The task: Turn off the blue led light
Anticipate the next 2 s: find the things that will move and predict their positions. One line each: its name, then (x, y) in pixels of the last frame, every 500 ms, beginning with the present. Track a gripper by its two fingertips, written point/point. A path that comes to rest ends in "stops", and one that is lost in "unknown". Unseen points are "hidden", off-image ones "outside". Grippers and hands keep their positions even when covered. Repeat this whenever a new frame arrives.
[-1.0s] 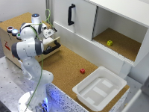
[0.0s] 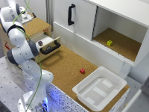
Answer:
gripper: (25, 24)/(17, 27) (16, 24)/(7, 27) (13, 24)/(6, 26) (12, 26)/(11, 26) (13, 26)/(13, 26)

